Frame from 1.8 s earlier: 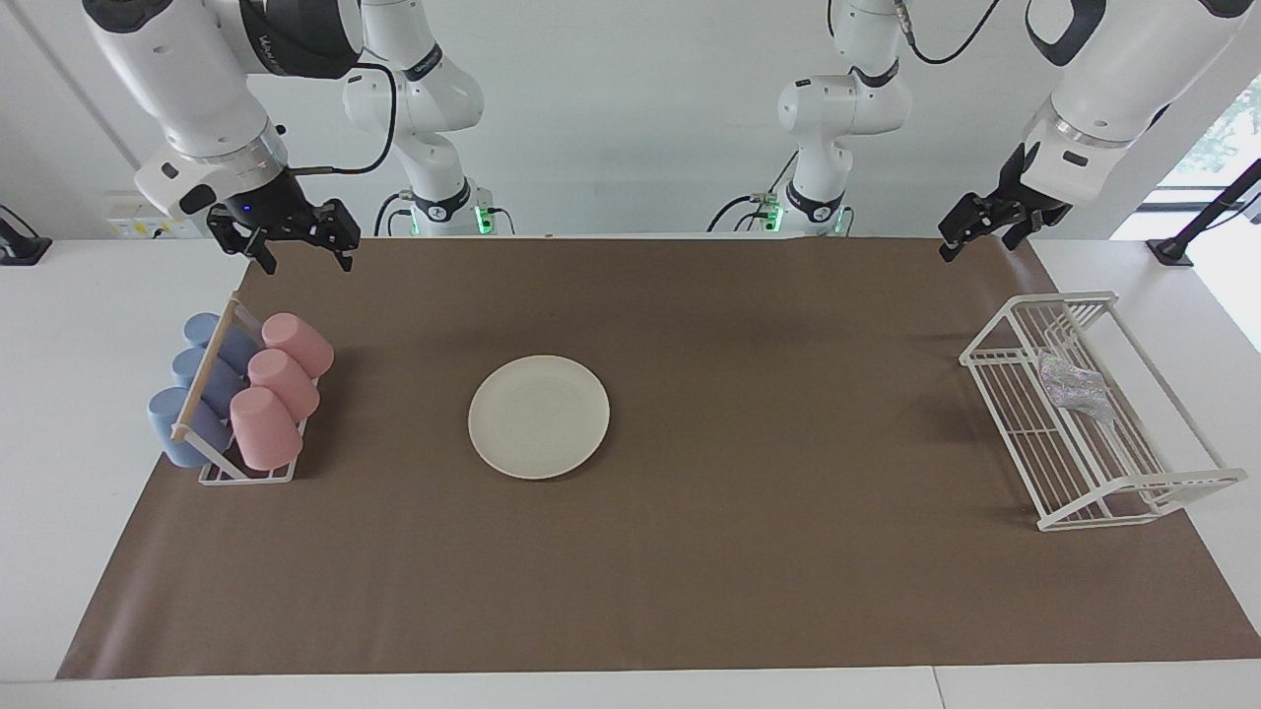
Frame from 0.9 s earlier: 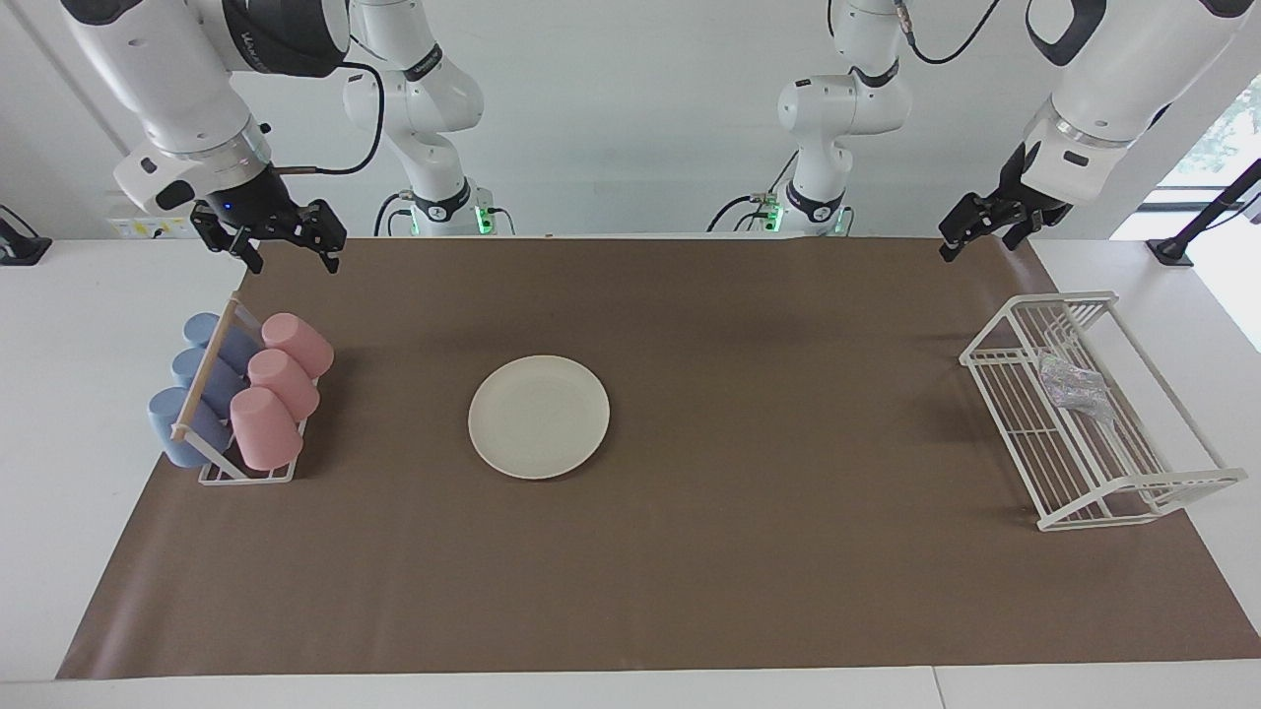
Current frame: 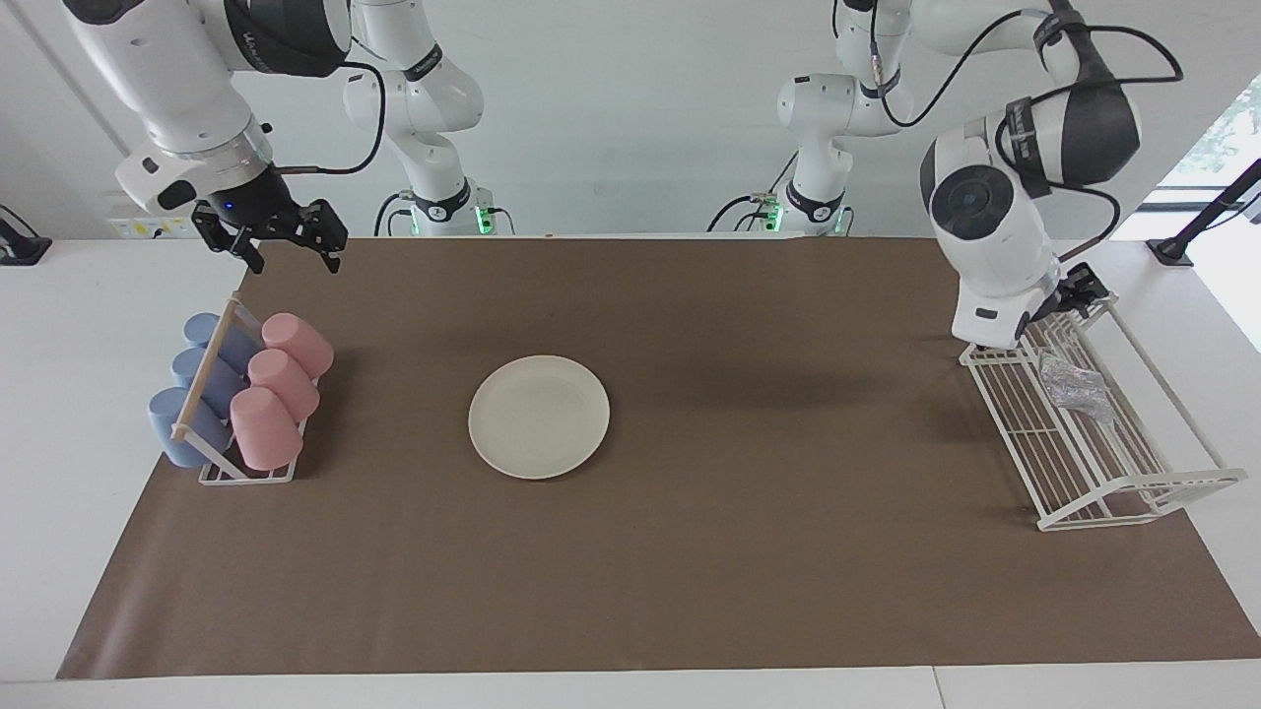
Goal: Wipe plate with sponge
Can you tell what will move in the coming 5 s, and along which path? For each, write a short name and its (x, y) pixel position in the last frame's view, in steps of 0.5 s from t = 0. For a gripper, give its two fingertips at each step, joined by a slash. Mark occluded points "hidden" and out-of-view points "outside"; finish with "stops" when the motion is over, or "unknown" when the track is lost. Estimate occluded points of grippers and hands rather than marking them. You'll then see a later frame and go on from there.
silver mesh sponge: (1074, 386) (1074, 386) (1074, 386) (1077, 386) (1085, 388) hidden (944, 274) (864, 268) (762, 257) (690, 250) (656, 240)
robot's left gripper: (1012, 340)/(1082, 309) (1024, 398)/(1089, 367) (1037, 403)/(1102, 372) (1059, 403)/(1093, 386) (1074, 399)/(1078, 397) (1082, 368)/(1085, 367) (980, 295)/(983, 294) (915, 273)/(916, 274) (775, 255)/(775, 256) (714, 256)/(713, 258) (678, 248)/(678, 249)
robot's right gripper: (262, 269)/(333, 269) (262, 269)/(333, 269) (269, 270)/(340, 268) (276, 270)/(348, 268) (276, 270)/(348, 268) (276, 270)/(348, 269) (277, 268)/(348, 271) (287, 264)/(354, 275) (363, 258)/(419, 282) (465, 228)/(492, 267) (544, 201)/(568, 241)

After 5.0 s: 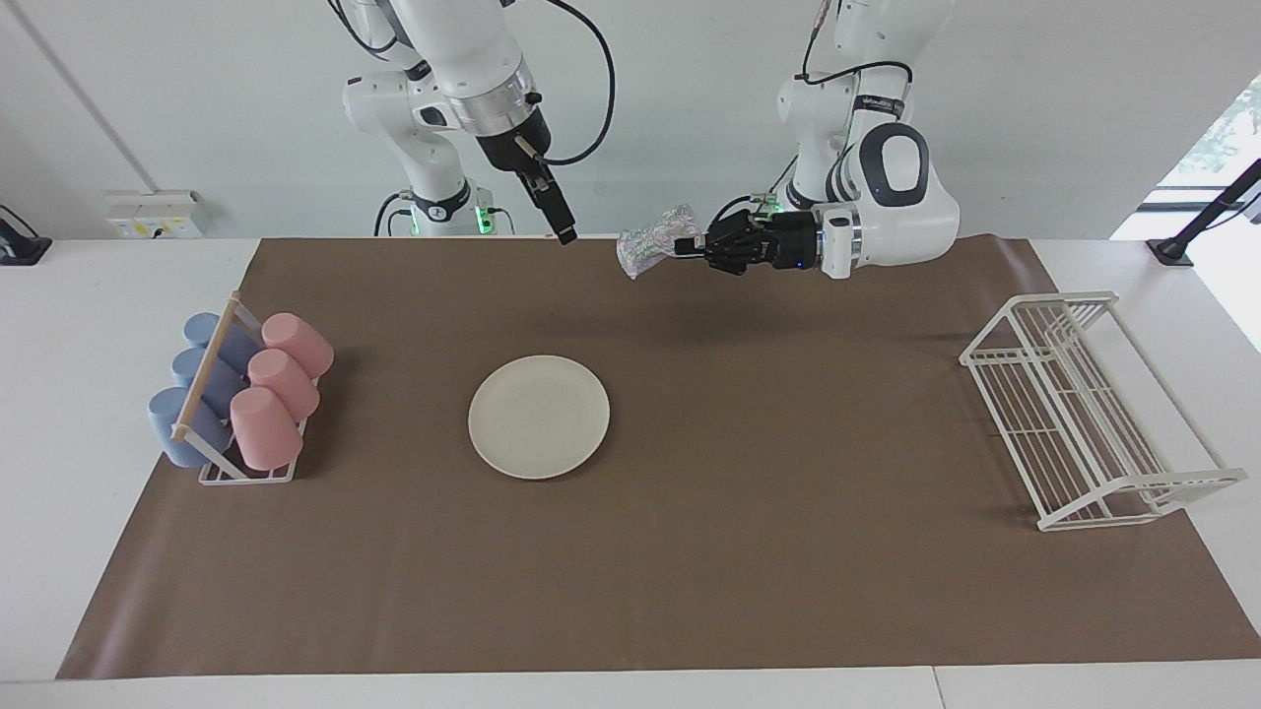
robot's right gripper: (543, 201)/(568, 241) (607, 195)/(623, 237) (634, 202)/(646, 244) (642, 204)/(656, 245) (645, 210)/(657, 249) (648, 213)/(660, 251) (647, 227)/(656, 264) (648, 229)/(657, 265) (650, 228)/(660, 264) (656, 238)/(663, 260) (660, 248)/(662, 253)

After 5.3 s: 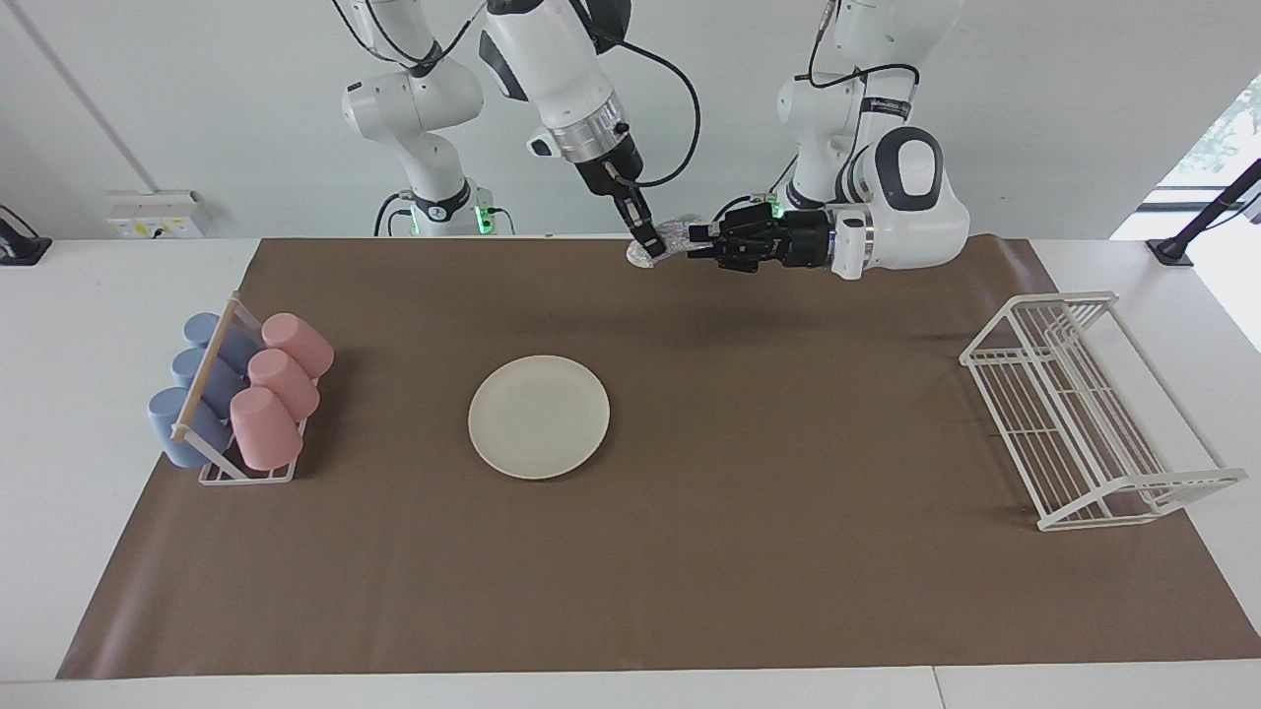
silver mesh sponge: (668, 240) (612, 300) (591, 377) (573, 398) (560, 410) (542, 415) (570, 406) (551, 413) (545, 415) (559, 409) (575, 403)
robot's left gripper: (691, 233)/(689, 249) (702, 223)/(696, 257) (697, 245)/(695, 276) (700, 299)/(707, 322) (712, 331)/(726, 348) (705, 330)/(727, 345) (721, 317)/(749, 333) (735, 317)/(769, 334) (741, 319)/(776, 335) (757, 326)/(790, 338) (756, 326)/(790, 338)
robot's right gripper: (656, 251)/(658, 255) (601, 309)/(603, 313) (575, 389)/(578, 392) (560, 407)/(563, 411) (546, 421)/(549, 424) (526, 429)/(530, 432) (560, 415)/(563, 418) (535, 425)/(539, 428) (526, 429)/(529, 431) (566, 412)/(569, 415) (564, 414)/(567, 418)

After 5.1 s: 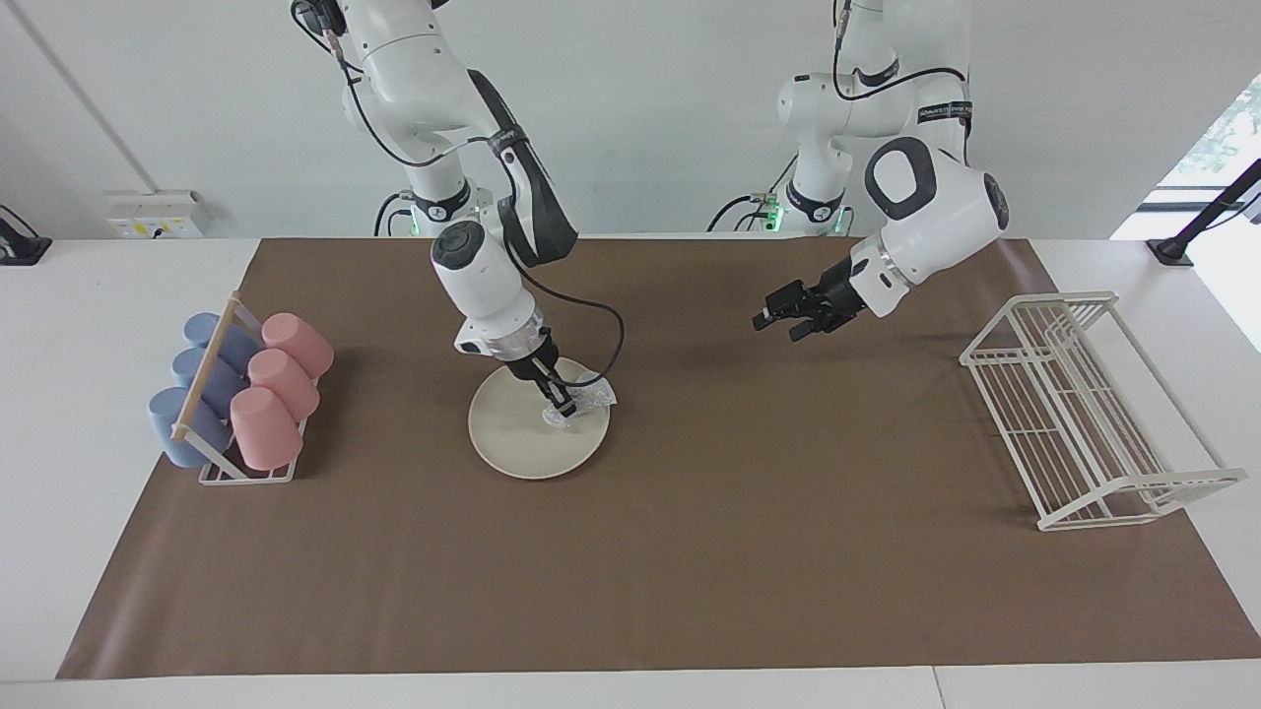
silver mesh sponge: (579, 402) (597, 332) (600, 260) (620, 255) (627, 252) (627, 252) (627, 252) (625, 259) (635, 278) (661, 284) (701, 287)
robot's left gripper: (756, 326)/(790, 337) (741, 311)/(765, 324) (719, 259)/(731, 288) (688, 236)/(695, 272) (656, 228)/(666, 267) (646, 240)/(651, 256) (643, 243)/(644, 245) (645, 246)/(645, 248) (652, 266)/(653, 268) (672, 274)/(674, 275) (707, 275)/(709, 276)
robot's right gripper: (567, 411)/(569, 415) (581, 347)/(584, 352) (583, 273)/(586, 277) (608, 263)/(610, 268) (612, 261)/(613, 266) (612, 261)/(613, 266) (610, 261)/(613, 267) (570, 250)/(592, 282) (456, 240)/(506, 268) (401, 268)/(462, 277) (307, 288)/(376, 287)

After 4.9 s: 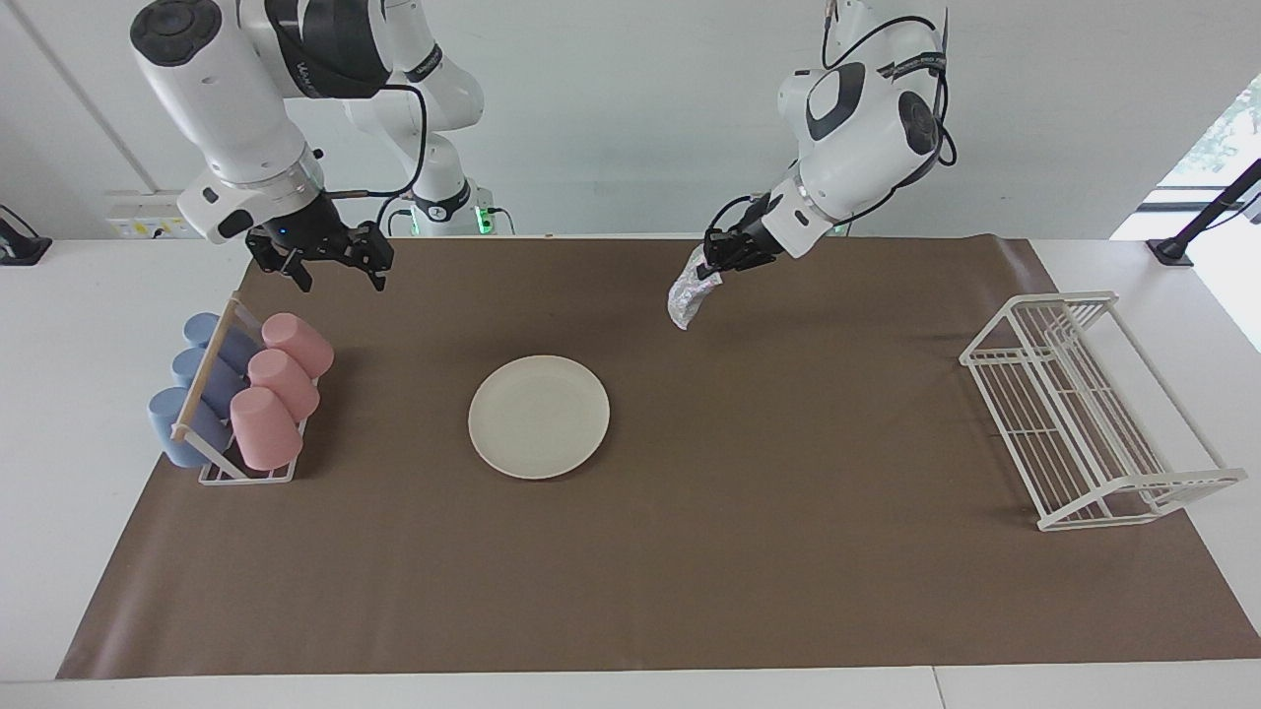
silver mesh sponge: (694, 286) (740, 286) (798, 276) (871, 273) (942, 278) (1018, 312) (1075, 373) (1072, 382) (1066, 376) stops
robot's left gripper: (699, 274)/(701, 275) (741, 281)/(744, 281) (791, 264)/(793, 263) (859, 260)/(862, 259) (926, 272)/(928, 271) (997, 314)/(1000, 312) (1058, 378)/(1061, 376) (1051, 379)/(1054, 378) (1049, 373)/(1052, 371) (1043, 374)/(1048, 370) (1028, 389)/(1066, 352)
robot's right gripper: (312, 288)/(380, 287) (289, 293)/(359, 292) (272, 296)/(341, 294) (265, 294)/(336, 293) (263, 293)/(334, 292) (265, 293)/(336, 292) (265, 293)/(336, 292) stops

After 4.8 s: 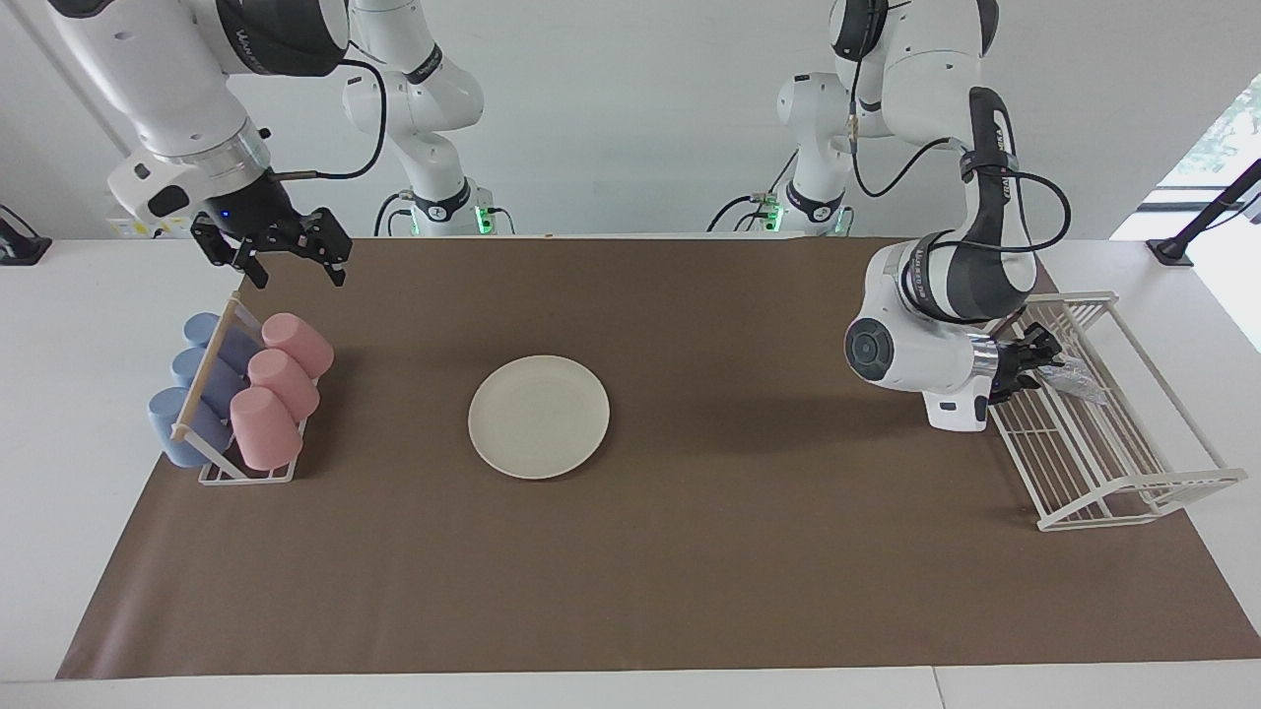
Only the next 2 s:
robot's left gripper: (1037, 381)/(1059, 361) (1023, 392)/(1070, 347) (1024, 359)/(1079, 310) (998, 265)/(1059, 236) (966, 217)/(1029, 211)

